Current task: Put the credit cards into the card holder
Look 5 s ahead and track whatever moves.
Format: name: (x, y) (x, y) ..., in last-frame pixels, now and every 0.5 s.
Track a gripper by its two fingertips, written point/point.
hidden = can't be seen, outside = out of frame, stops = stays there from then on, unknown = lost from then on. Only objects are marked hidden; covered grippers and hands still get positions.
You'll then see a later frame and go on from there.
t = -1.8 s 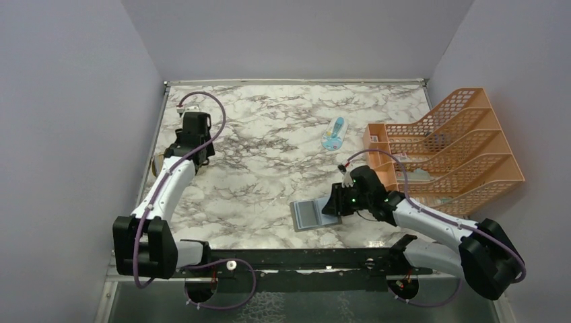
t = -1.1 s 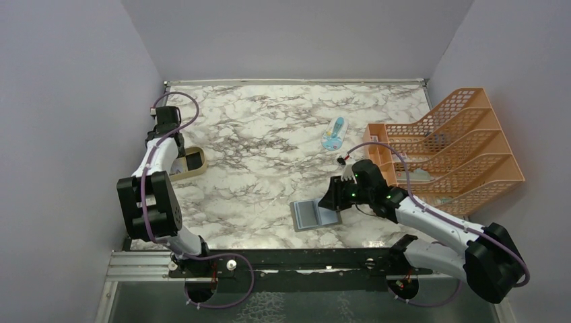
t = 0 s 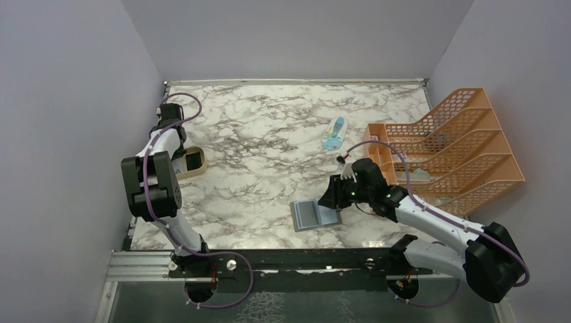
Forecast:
light grey credit card: (180, 164) (180, 164) hidden (200, 147) (247, 163) (281, 189) (301, 205) (306, 210) stops
robot's left gripper: (165, 159)/(170, 158) (167, 157)/(167, 157) (172, 144)/(172, 144) (198, 138)/(198, 138) (241, 152)/(241, 152) (277, 182)/(277, 182) (301, 197)/(301, 197) (307, 200)/(307, 200) (304, 203)/(304, 203) stops
robot's right gripper: (319, 202)/(324, 201) (319, 202)/(324, 201) (321, 204)/(327, 203) (326, 200)/(333, 200) (331, 211)/(337, 211) (328, 219)/(331, 219) (332, 216)/(338, 216) stops

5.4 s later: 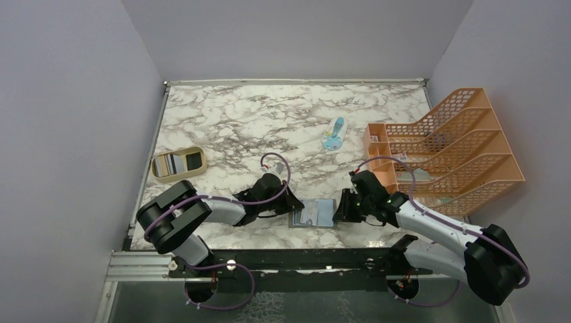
grey folding card holder: (313, 213) (313, 213) (314, 213) (314, 214) (315, 214) (317, 215) (319, 215) (318, 215) (315, 214) (309, 212) (298, 210)
light grey credit card: (309, 212) (311, 212) (312, 212) (317, 213) (319, 213) (324, 214) (326, 214) (326, 214) (324, 214) (318, 213) (306, 211)
robot's left gripper: (303, 205)/(303, 205) (307, 205)/(307, 205) (306, 204)/(306, 204) (310, 207)/(310, 207) (310, 208)/(314, 207) (319, 210)/(322, 209) (318, 209)/(325, 208) (317, 210)/(325, 209) (325, 209)/(329, 209) (315, 199)/(322, 199) (293, 200)/(302, 200)
robot's right gripper: (333, 219)/(338, 219) (333, 219)/(337, 220) (334, 222)/(337, 222) (333, 224)/(336, 224) (332, 218)/(336, 219) (330, 219)/(334, 219) (331, 217)/(337, 218) (337, 218)/(345, 220) (336, 220)/(342, 221) (329, 219)/(334, 220) (317, 218)/(321, 218)

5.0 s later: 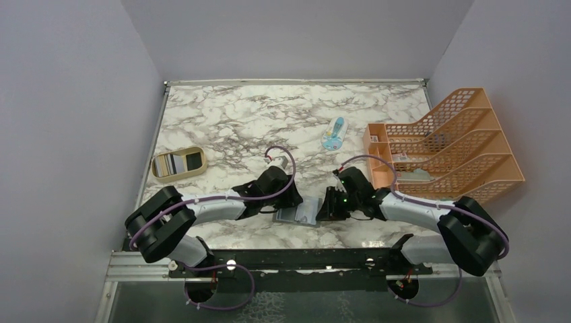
grey folding card holder: (298, 210) (294, 209) (294, 209) (286, 203) (282, 200) (280, 199) (281, 199) (285, 198) (289, 195) (293, 195) (298, 197)
light grey credit card: (306, 211) (303, 210) (303, 211) (292, 206) (289, 203) (288, 203) (289, 202) (291, 202) (293, 201) hidden hidden
robot's left gripper: (293, 200)/(302, 200) (295, 205)/(304, 204) (299, 208)/(307, 207) (287, 196)/(295, 194) (274, 189)/(282, 187) (261, 188)/(270, 186) (254, 193)/(265, 190) (264, 196)/(272, 192) (271, 188)/(277, 183) (282, 191)/(288, 187) (291, 200)/(293, 199)
robot's right gripper: (317, 218)/(321, 218) (312, 218)/(316, 219) (311, 219)/(315, 220) (299, 218)/(304, 218) (301, 210)/(308, 207) (300, 207)/(306, 202) (298, 207)/(303, 202) (298, 201)/(300, 199) (295, 196)/(298, 193) (296, 191)/(299, 188) (300, 192)/(303, 189)

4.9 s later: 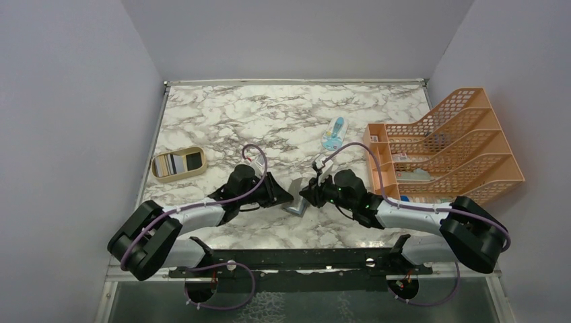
grey folding card holder: (298, 197) (297, 198) (297, 198) (297, 198) (296, 198) (297, 198) (299, 198) (299, 198) (299, 199) (302, 203) (306, 209)
robot's left gripper: (291, 198)/(293, 197) (291, 201)/(293, 200) (290, 199)/(294, 198) (290, 199)/(294, 198) (289, 199)/(293, 198) (290, 201)/(294, 200) (293, 199)/(297, 199) (289, 195)/(295, 195) (285, 193)/(294, 194) (291, 201)/(296, 200) (295, 208)/(300, 207)
robot's right gripper: (300, 192)/(302, 189) (304, 191)/(311, 188) (297, 198)/(310, 194) (295, 198)/(308, 192) (292, 205)/(302, 197) (297, 210)/(305, 202) (305, 205)/(314, 201) (310, 207)/(315, 208) (309, 206)/(314, 206) (314, 208)/(319, 208) (314, 207)/(318, 208)

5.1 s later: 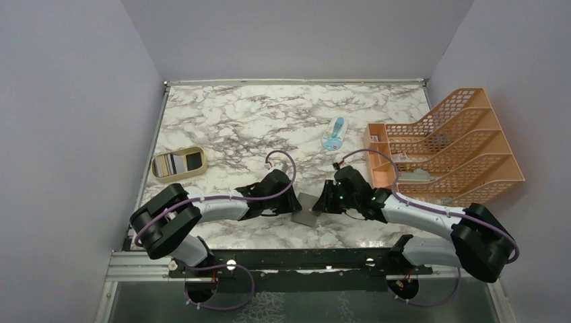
robot's left gripper: (296, 208)/(300, 207) (297, 209)/(302, 208) (298, 209)/(302, 208) (298, 209)/(303, 208) (299, 210)/(304, 209) (299, 209)/(304, 209) (300, 209)/(304, 208) (300, 209)/(304, 209) (299, 209)/(305, 208) (283, 182)/(305, 183) (259, 158)/(283, 162)
robot's right gripper: (314, 207)/(318, 208) (312, 208)/(315, 208) (314, 209)/(317, 210) (316, 210)/(319, 210) (314, 210)/(316, 210) (314, 210)/(316, 210) (315, 209)/(316, 210) (314, 210)/(316, 210) (314, 209)/(316, 209) (312, 184)/(331, 184) (332, 161)/(356, 161)

